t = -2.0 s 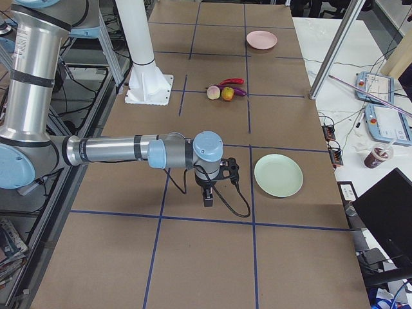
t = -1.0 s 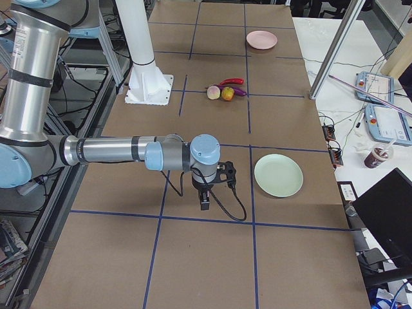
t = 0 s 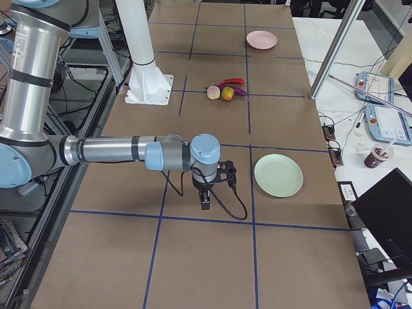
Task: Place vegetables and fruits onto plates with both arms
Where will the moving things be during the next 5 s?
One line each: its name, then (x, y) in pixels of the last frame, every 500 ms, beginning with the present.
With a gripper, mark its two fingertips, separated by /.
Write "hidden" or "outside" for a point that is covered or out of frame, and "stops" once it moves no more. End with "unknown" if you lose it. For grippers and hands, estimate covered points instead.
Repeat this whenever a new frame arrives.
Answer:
yellow-red pomegranate: (228, 93) (228, 93) (228, 93) (228, 93) (228, 93) (228, 93) (228, 93) (229, 93) (229, 92) (239, 104) (257, 130)
robot's right gripper: (202, 184)/(204, 205) (202, 183)/(205, 205) (206, 177)/(209, 198) (218, 144)/(219, 162) (222, 105)/(220, 119) (222, 84)/(219, 96) (224, 85)/(220, 96) (229, 90)/(225, 100) (229, 91)/(227, 100) (238, 94)/(235, 103) (258, 126)/(258, 135)

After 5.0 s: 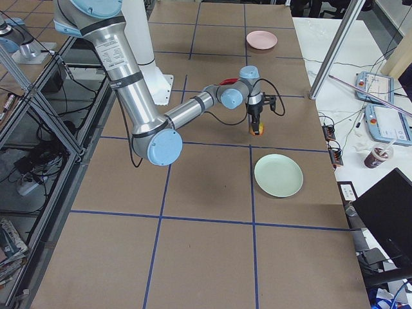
yellow-red pomegranate: (256, 128) (269, 154) (278, 174) (278, 179) (277, 182) stops
purple eggplant: hidden hidden (230, 90) (230, 90) (230, 90) (230, 90) hidden hidden hidden (267, 35) (267, 36)
robot's left gripper: outside (226, 1)/(223, 4) (234, 20)/(232, 24) (235, 43)/(233, 48) (230, 68)/(228, 74) (229, 83)/(228, 90) (228, 88)/(227, 93) (240, 80)/(240, 82) (258, 54)/(258, 56) (267, 36)/(267, 39) (268, 29)/(268, 34)
robot's right gripper: (257, 123)/(256, 132) (276, 157)/(277, 167) (278, 174)/(279, 185) (276, 159)/(277, 174) (269, 132)/(269, 148) (253, 108)/(251, 124) (241, 99)/(238, 115) (230, 91)/(227, 106) (219, 81)/(215, 94) (217, 81)/(212, 92) (216, 85)/(211, 95)

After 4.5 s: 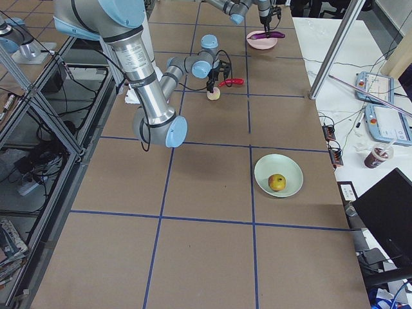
pale pink peach: (213, 93) (213, 92) (214, 92) (214, 91) (236, 107) (260, 124) (273, 139) (279, 152) (285, 164) (288, 171) (288, 171)
robot's left gripper: (268, 35)/(268, 38) (268, 29)/(268, 34) (268, 26)/(269, 35) (268, 30)/(269, 39) (257, 47)/(259, 54) (242, 59)/(245, 65) (235, 67)/(238, 72) (227, 73)/(229, 80) (229, 76)/(230, 82) (231, 79)/(231, 84) (236, 78)/(236, 80)
robot's right gripper: (216, 81)/(212, 92) (216, 85)/(211, 95) (216, 86)/(212, 97) (217, 88)/(213, 97) (225, 87)/(222, 95) (254, 110)/(253, 118) (283, 143)/(281, 152) (288, 158)/(286, 167) (288, 156)/(286, 167) (286, 145)/(285, 157) (279, 137)/(278, 150)

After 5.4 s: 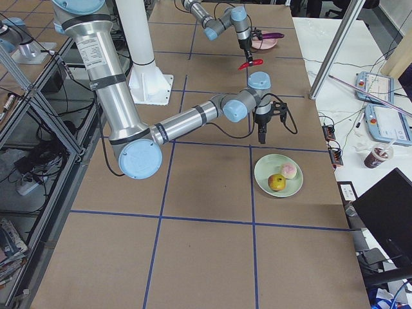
red chili pepper: (251, 63) (257, 53) (262, 43) stops
robot's left gripper: (251, 63)/(252, 65) (266, 41)/(266, 43) (264, 35)/(265, 38) (264, 33)/(264, 40) (266, 18)/(266, 24) (260, 2)/(259, 8) outside outside outside outside outside
robot's right gripper: (263, 128)/(262, 142) (243, 117)/(242, 133) (240, 113)/(239, 129) (241, 111)/(240, 127) (245, 118)/(244, 136) (241, 146)/(244, 164) (230, 162)/(234, 182) (217, 169)/(221, 190) (213, 172)/(215, 193) (209, 175)/(211, 196) (205, 177)/(207, 199)

